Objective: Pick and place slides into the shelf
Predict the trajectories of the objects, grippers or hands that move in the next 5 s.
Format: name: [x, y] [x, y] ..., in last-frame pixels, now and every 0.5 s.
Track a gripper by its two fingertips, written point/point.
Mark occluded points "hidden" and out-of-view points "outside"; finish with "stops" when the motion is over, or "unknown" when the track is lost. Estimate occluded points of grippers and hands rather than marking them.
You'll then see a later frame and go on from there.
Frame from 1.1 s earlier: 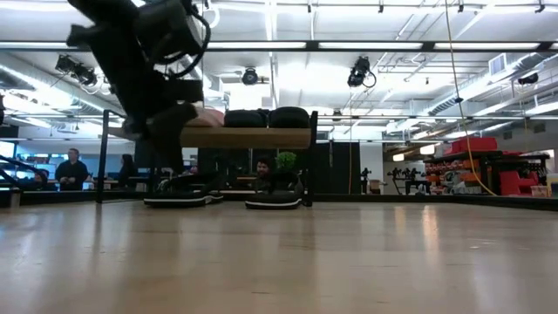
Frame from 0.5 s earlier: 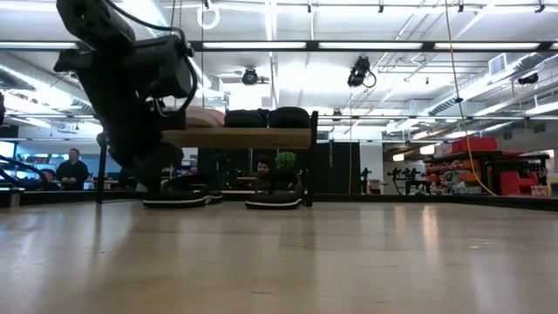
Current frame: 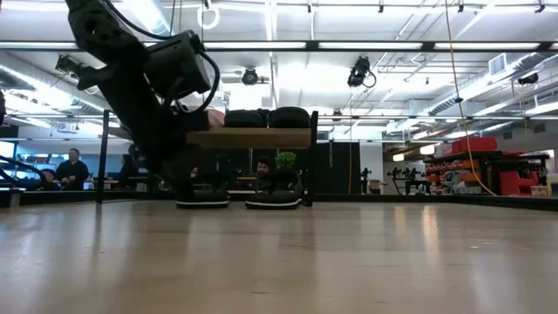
black flip-flop with white stripe: [202, 192] [215, 192] stops
robot's left gripper: [190, 196]/[190, 196] [198, 198]/[198, 198] [204, 197]/[204, 197] [203, 192]/[204, 192] [219, 148]/[220, 149] [223, 2]/[223, 1] outside [122, 34]/[121, 29] [135, 64]/[134, 59] [143, 79]/[142, 76] [147, 86]/[146, 82]
robot's right gripper: outside outside outside outside outside outside outside [404, 46]/[404, 48] [442, 7]/[441, 9] [449, 43]/[447, 45] [453, 39]/[452, 40]

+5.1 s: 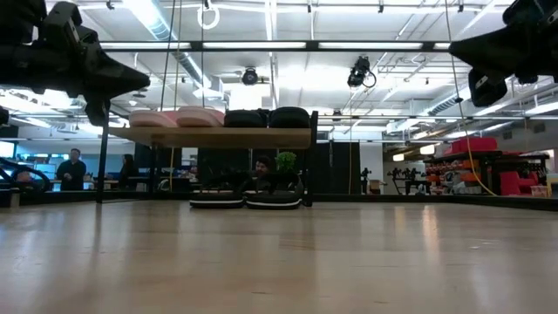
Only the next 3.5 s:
robot's right gripper: [451, 45]/[450, 46] [449, 59]/[448, 61] stops

